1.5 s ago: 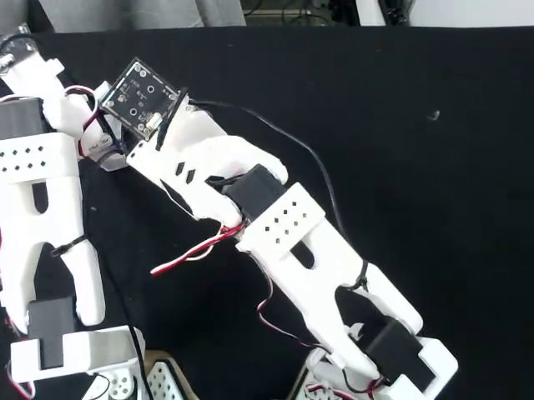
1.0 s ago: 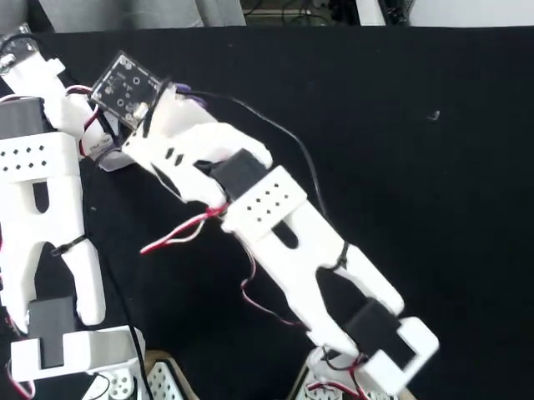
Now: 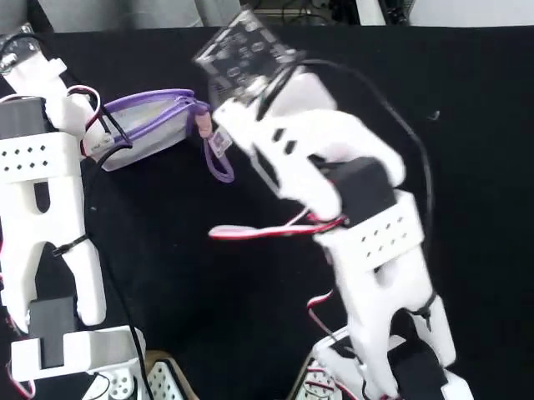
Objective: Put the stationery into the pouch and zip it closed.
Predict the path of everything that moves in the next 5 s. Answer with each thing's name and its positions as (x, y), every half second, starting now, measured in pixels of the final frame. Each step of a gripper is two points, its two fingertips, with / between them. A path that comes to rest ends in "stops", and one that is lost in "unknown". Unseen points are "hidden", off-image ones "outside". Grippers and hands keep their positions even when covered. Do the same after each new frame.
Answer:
clear pouch with purple zipper: (146, 130) (146, 130) (146, 130) (146, 130) (146, 130) (146, 130) (162, 110) (182, 100) (203, 100) (219, 104) (215, 127)
left gripper: (106, 135)/(110, 130) (106, 135)/(111, 130) (107, 136)/(111, 131) (107, 136)/(111, 131) (107, 136)/(111, 131) (107, 139)/(108, 117) (131, 122)/(145, 80) (140, 100)/(156, 56) (133, 80)/(144, 44) (125, 67)/(130, 39) (105, 83)/(111, 62)
right gripper: (219, 113)/(235, 98) (212, 133)/(229, 120) (204, 153)/(222, 141) (202, 149)/(221, 137) (207, 146)/(220, 137) (211, 139)/(218, 134) (227, 139)/(232, 136) (236, 147)/(241, 144) (238, 159)/(243, 156) (237, 175)/(242, 171) (225, 202)/(230, 199)

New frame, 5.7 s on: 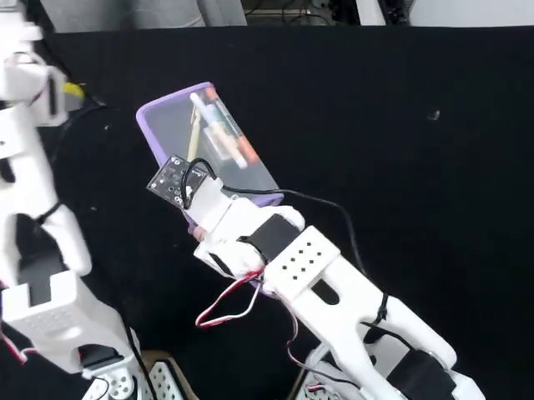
left gripper: (78, 107)/(84, 93) (85, 144)/(100, 142) (92, 181)/(115, 191) (45, 227)/(93, 254) (55, 246)/(101, 273) (57, 245)/(103, 274) (58, 243)/(105, 275) (103, 225)/(138, 265) (122, 194)/(157, 243) (169, 198)/(202, 243) (197, 200)/(224, 244)
right gripper: (209, 241)/(214, 238) (222, 242)/(233, 233) (235, 243)/(253, 228) (221, 281)/(239, 263) (223, 287)/(238, 272) (229, 275)/(239, 266) (235, 264)/(240, 261) (232, 250)/(237, 247) (232, 249)/(237, 246) (239, 238)/(243, 235) (242, 235)/(247, 232)

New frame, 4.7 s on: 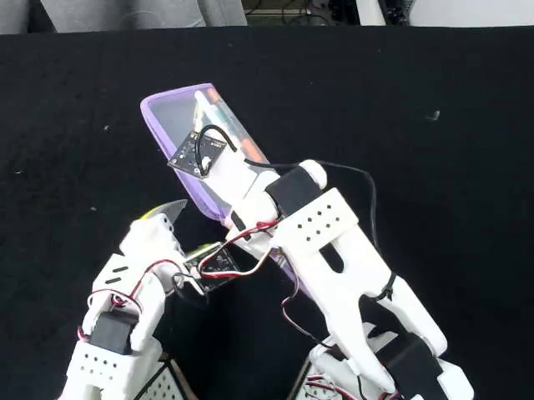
clear pouch with purple zipper: (209, 152) (210, 154) (209, 152) (212, 153) (214, 154) (215, 152) (205, 133) (220, 136) (227, 161) (229, 166) (229, 166)
left gripper: (188, 200)/(219, 243) (203, 200)/(228, 245) (196, 193)/(219, 221) (201, 195)/(216, 216) (206, 197)/(213, 211) (209, 195)/(210, 203) (184, 162)/(189, 167) (155, 159)/(159, 161) (158, 167)/(161, 169) (145, 170)/(150, 174) (147, 180)/(151, 182)
right gripper: (241, 234)/(246, 231) (242, 236)/(247, 233) (242, 234)/(247, 231) (248, 229)/(253, 225) (254, 223)/(259, 220) (261, 215)/(266, 212) (279, 179)/(284, 176) (315, 142)/(320, 138) (317, 161)/(336, 152) (317, 211)/(337, 201) (321, 232)/(340, 222)

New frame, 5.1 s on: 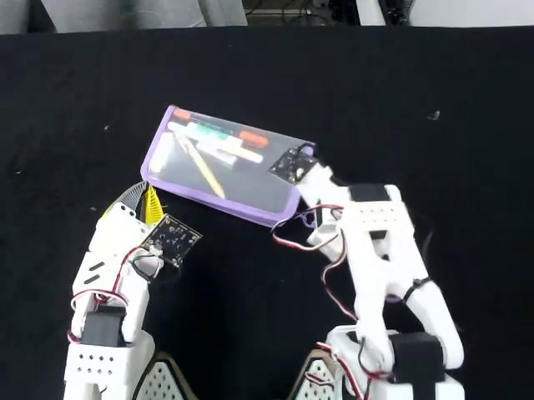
clear pouch with purple zipper: (229, 166) (229, 166) (231, 160) (224, 159) (213, 159) (205, 158) (202, 158) (200, 158) (198, 157) (195, 157) (202, 156)
left gripper: (147, 182)/(151, 184) (147, 182)/(151, 184) (169, 190)/(181, 195) (186, 190)/(204, 202) (202, 189)/(223, 207) (213, 187)/(238, 210) (213, 185)/(238, 208) (213, 182)/(236, 204) (217, 178)/(233, 195) (221, 173)/(229, 186) (222, 175)/(229, 188)
right gripper: (322, 237)/(340, 226) (330, 236)/(338, 231) (329, 201)/(334, 197) (314, 190)/(319, 186) (295, 187)/(300, 184) (279, 185)/(284, 181) (273, 183)/(278, 180) (267, 182)/(272, 178) (265, 182)/(270, 178) (263, 182)/(268, 178) (285, 157)/(290, 154)

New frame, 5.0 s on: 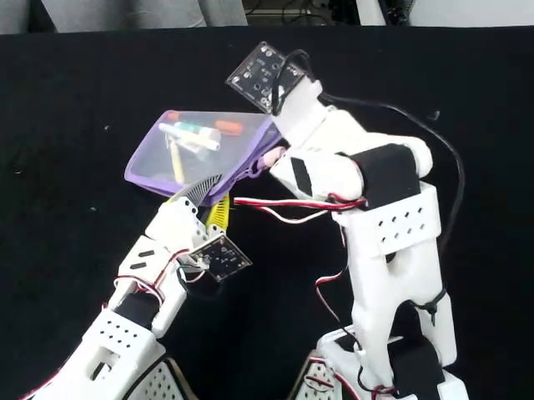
clear pouch with purple zipper: (202, 156) (202, 156) (201, 157) (200, 164) (212, 159) (236, 170) (242, 173) stops
left gripper: (222, 175)/(229, 188) (222, 175)/(229, 188) (219, 177)/(226, 190) (214, 186)/(222, 198) (195, 186)/(221, 202) (172, 183)/(212, 201) (138, 192)/(174, 204) (101, 204)/(130, 207) (87, 220)/(111, 220) (89, 239)/(107, 238) (96, 255)/(107, 255)
right gripper: (285, 157)/(290, 154) (296, 140)/(301, 137) (326, 112)/(331, 109) (333, 102)/(338, 98) (345, 102)/(350, 99) (333, 113)/(352, 105) (328, 119)/(350, 110) (327, 123)/(347, 113) (328, 159)/(345, 151) (332, 216)/(344, 210) (329, 251)/(337, 248)

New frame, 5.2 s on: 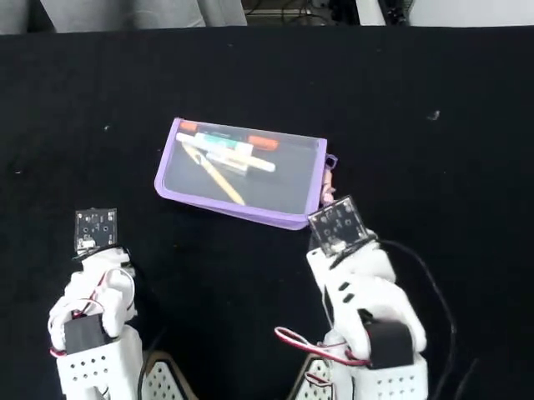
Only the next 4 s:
left gripper: (100, 261)/(108, 261) (98, 262)/(105, 262) (84, 271)/(92, 269) (85, 271)/(93, 269) stops
right gripper: (325, 256)/(332, 253) (320, 267)/(326, 265) (325, 274)/(331, 272) (325, 280)/(331, 277) stops

